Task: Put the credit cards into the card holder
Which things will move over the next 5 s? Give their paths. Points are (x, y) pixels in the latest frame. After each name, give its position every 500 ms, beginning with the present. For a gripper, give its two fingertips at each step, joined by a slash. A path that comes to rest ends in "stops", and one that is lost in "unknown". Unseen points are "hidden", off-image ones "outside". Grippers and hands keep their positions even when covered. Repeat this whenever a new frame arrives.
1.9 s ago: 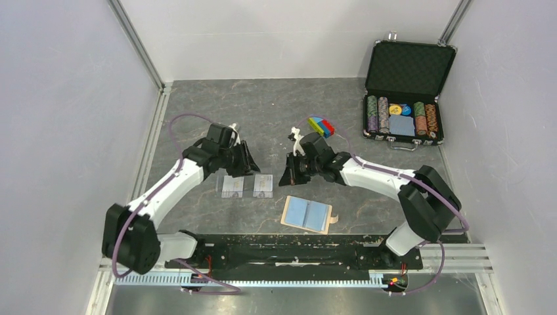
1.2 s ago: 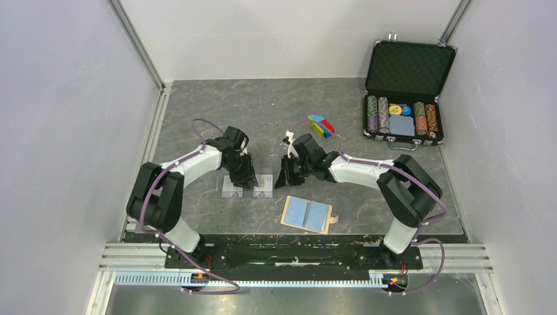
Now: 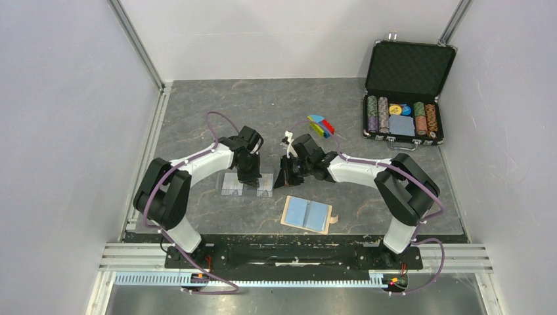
robot's left gripper: (258, 185)/(258, 185) (255, 186)/(259, 185) (259, 187)/(259, 187) (261, 185)/(263, 185) (256, 187)/(260, 187) (264, 187)/(264, 187) (268, 186)/(268, 186) (264, 185)/(271, 185) (266, 188)/(266, 188) stops

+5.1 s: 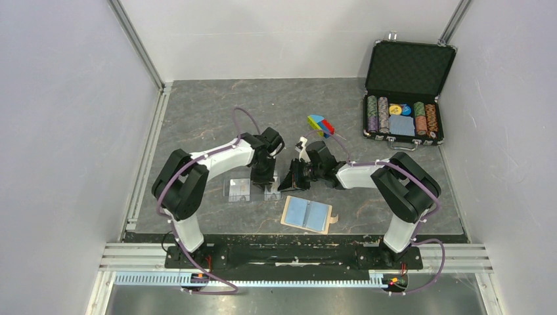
robot's left gripper: (266, 190)/(270, 190) (267, 191)/(267, 191) (270, 187)/(270, 187) (280, 187)/(280, 187) (276, 187)/(276, 187) (257, 187)/(266, 185) (265, 191)/(269, 190) (266, 191)/(266, 191) (268, 189)/(274, 189) (266, 197)/(268, 196) (267, 197)/(267, 197)

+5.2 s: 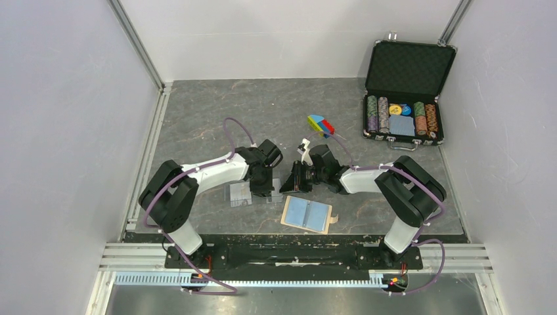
silver credit card with black stripe: (273, 187) (274, 187) (276, 186) (277, 186) (278, 186) (276, 181) (282, 176) (293, 180) (300, 183) (315, 207) (314, 213)
robot's left gripper: (267, 197)/(269, 197) (268, 194)/(270, 194) (269, 192)/(271, 192) (272, 190)/(273, 190) (276, 190)/(278, 190) (274, 187)/(274, 187) (280, 182)/(280, 182) (296, 184)/(296, 184) (284, 189)/(294, 186) (284, 207)/(294, 207) (276, 210)/(280, 210)
robot's right gripper: (281, 191)/(282, 191) (281, 191)/(282, 191) (281, 191)/(282, 191) (281, 191)/(282, 191) (281, 191)/(282, 191) (281, 189)/(287, 190) (293, 174)/(304, 174) (297, 182)/(297, 182) (303, 185)/(303, 185) (318, 209)/(318, 209) (316, 215)/(316, 215)

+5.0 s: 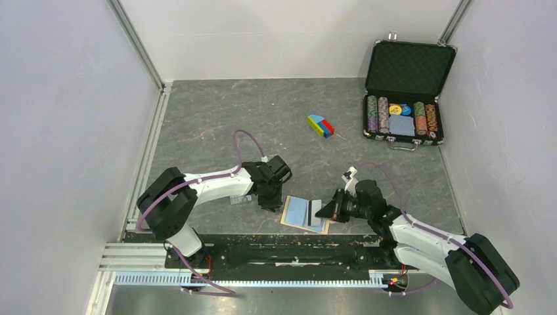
silver credit card with black stripe: (314, 213) (312, 215) (308, 214) stops
robot's left gripper: (276, 210)/(280, 210) (277, 215)/(279, 215) (278, 216)/(280, 216) (280, 217)/(282, 218) (282, 220)/(283, 220) (286, 220)/(287, 220) (287, 221)/(288, 221) (280, 217)/(289, 216) (290, 214)/(300, 211) (288, 215)/(300, 213) (293, 214)/(303, 212)
robot's right gripper: (316, 215)/(316, 215) (314, 217)/(314, 217) (311, 214)/(311, 214) (307, 214)/(307, 214) (302, 217)/(303, 217) (299, 215)/(308, 215) (300, 216)/(304, 216) (298, 216)/(311, 215) (309, 212)/(316, 211) (322, 212)/(323, 212) (322, 213)/(322, 213)

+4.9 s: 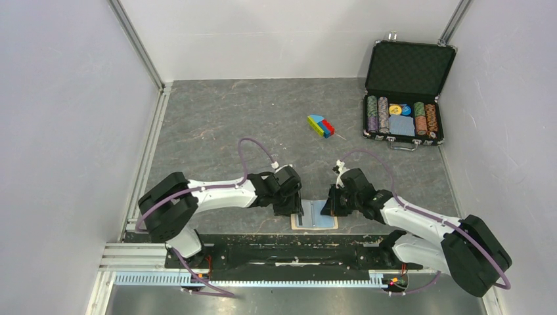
tan card holder with blue sleeves: (315, 214) (317, 214) (318, 213) (308, 206) (304, 204) (305, 204) hidden (306, 210) (310, 215) stops
robot's left gripper: (292, 214)/(303, 213) (302, 214)/(310, 213) (311, 212)/(311, 212) (299, 196)/(299, 196) (301, 199)/(309, 206) (307, 212)/(319, 219) (306, 217)/(319, 223) (306, 217)/(319, 222) (307, 217)/(318, 220) (315, 216)/(320, 218) (318, 224)/(320, 225)
robot's right gripper: (322, 212)/(322, 212) (321, 213)/(321, 213) (320, 214)/(321, 214) (323, 205)/(327, 205) (328, 203)/(332, 203) (326, 199)/(330, 200) (316, 187)/(322, 188) (322, 203)/(322, 203) (326, 214)/(330, 215) (328, 197)/(334, 197) (323, 211)/(325, 212)

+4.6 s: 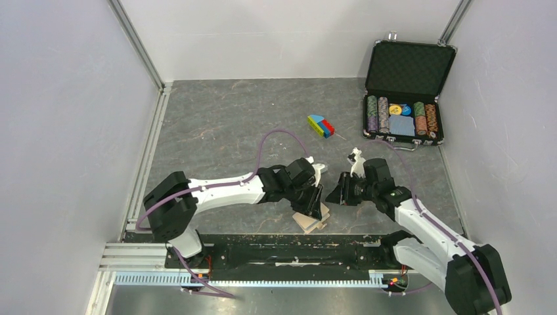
robot's left gripper: (317, 217)/(321, 218) (318, 228)/(320, 229) (319, 228)/(324, 230) (321, 231)/(325, 234) (317, 228)/(317, 228) (315, 223)/(315, 223) (312, 217)/(312, 217) stops
robot's right gripper: (326, 199)/(329, 199) (324, 215)/(326, 215) (325, 216)/(326, 216) (325, 216)/(326, 216) (325, 216)/(326, 216) (325, 216)/(327, 216) (327, 216)/(328, 216) (327, 216)/(328, 216) (327, 216)/(329, 216) (324, 202)/(326, 202) (321, 211)/(321, 211)

